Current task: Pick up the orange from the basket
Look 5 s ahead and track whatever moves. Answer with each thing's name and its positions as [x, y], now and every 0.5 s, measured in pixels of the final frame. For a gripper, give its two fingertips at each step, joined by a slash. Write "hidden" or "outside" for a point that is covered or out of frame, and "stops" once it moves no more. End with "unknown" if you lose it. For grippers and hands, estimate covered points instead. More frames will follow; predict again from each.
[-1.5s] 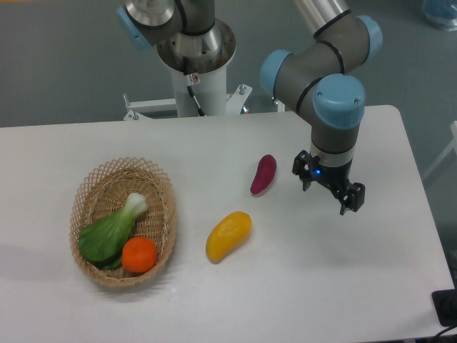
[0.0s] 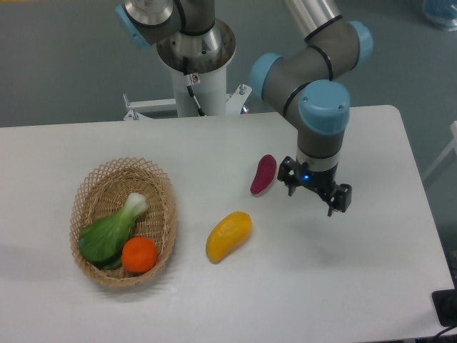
orange: [139, 255] [139, 255] [139, 255] [139, 255] [139, 255] [139, 255] [139, 255] [139, 255] [139, 257] [154, 254] [217, 247]
gripper: [331, 212]/[294, 194] [286, 226]/[249, 209] [237, 236]/[197, 224] [190, 240]/[149, 235] [165, 242]/[123, 241] [159, 246]/[118, 248] [159, 249]/[118, 251] [158, 253]/[118, 256] [152, 255]/[124, 257] [166, 252]/[135, 253] [230, 250]/[198, 250]

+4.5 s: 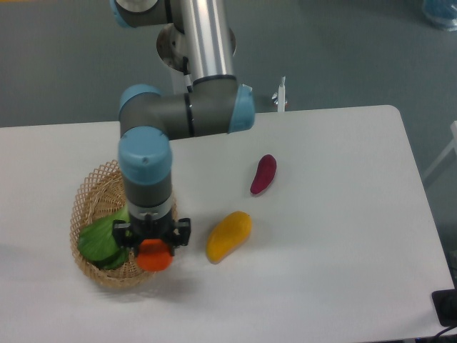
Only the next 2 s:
orange: [154, 254] [217, 247] [270, 237] [297, 233] [306, 230]
gripper: [166, 252]/[135, 253] [230, 250]/[198, 250] [286, 239]/[256, 233] [314, 237]/[287, 226] [322, 234]/[294, 223]

